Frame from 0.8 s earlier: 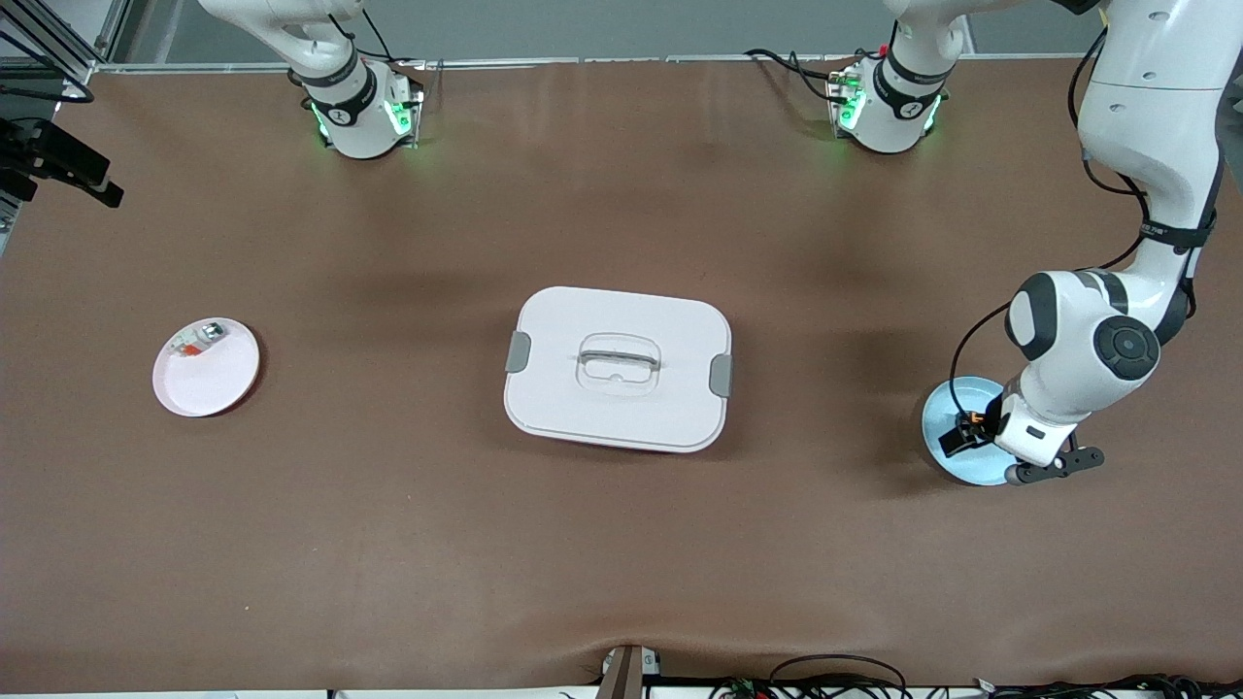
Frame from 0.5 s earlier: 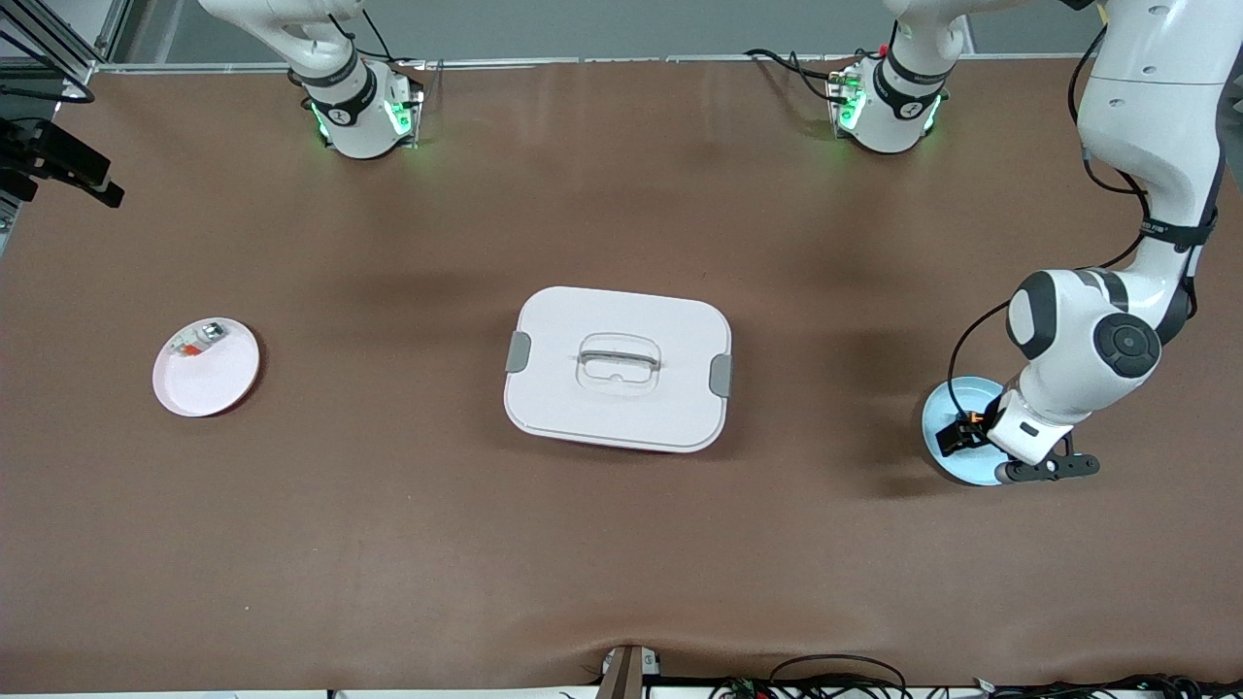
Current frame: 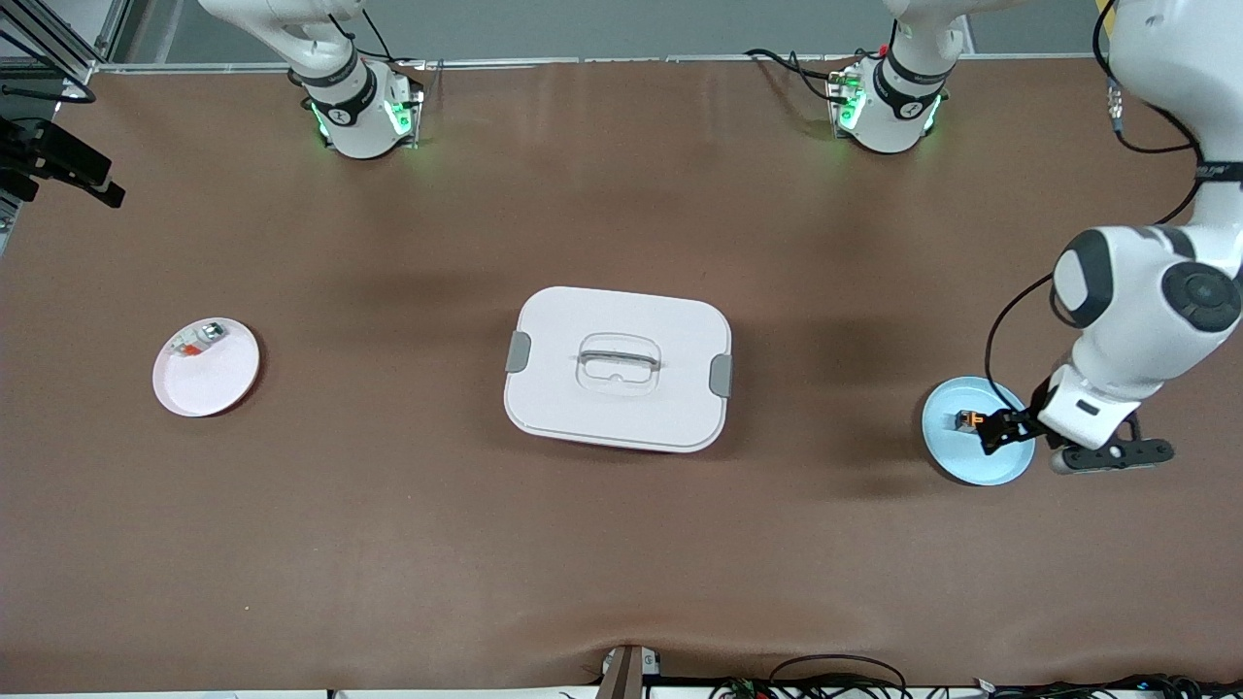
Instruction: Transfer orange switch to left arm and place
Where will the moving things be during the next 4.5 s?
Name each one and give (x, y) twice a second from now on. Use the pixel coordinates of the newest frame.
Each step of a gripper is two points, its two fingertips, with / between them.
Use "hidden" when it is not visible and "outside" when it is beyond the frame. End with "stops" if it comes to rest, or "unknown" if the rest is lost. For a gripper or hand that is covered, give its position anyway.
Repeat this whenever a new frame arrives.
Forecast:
robot's left gripper: (987, 450)/(1047, 444) (1031, 404)/(1099, 396) (1065, 332)/(1138, 321) (1067, 319)/(1144, 310) (1070, 319)/(1148, 311) (1067, 320)/(1144, 312) (1069, 321)/(1146, 313) (1059, 320)/(1137, 313) (1057, 319)/(1136, 312) (1068, 317)/(1148, 310)

